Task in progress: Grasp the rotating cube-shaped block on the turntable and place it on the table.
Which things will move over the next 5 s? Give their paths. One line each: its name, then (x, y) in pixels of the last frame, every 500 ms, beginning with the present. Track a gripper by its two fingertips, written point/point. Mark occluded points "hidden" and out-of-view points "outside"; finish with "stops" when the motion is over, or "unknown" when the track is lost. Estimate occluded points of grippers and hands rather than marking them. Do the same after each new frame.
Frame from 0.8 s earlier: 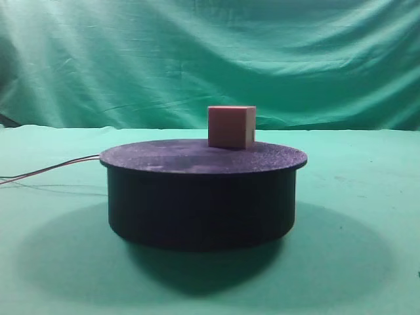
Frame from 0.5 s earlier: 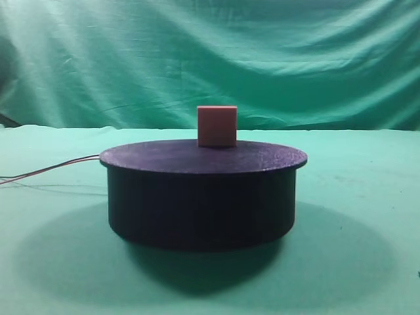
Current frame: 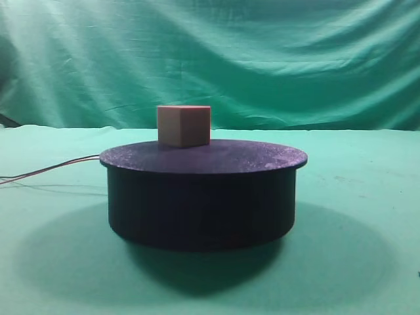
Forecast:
pink cube block: (184, 126) (158, 128) (151, 132) (166, 135) (207, 136) (239, 134) (271, 132) (328, 161) (384, 191) (398, 198) (398, 198)
black robot gripper: outside outside outside (405, 34)/(419, 59) (262, 59)/(316, 80) (259, 97)/(309, 108) (257, 135)/(301, 135) (303, 149)/(337, 138) (349, 164)/(373, 142) outside outside

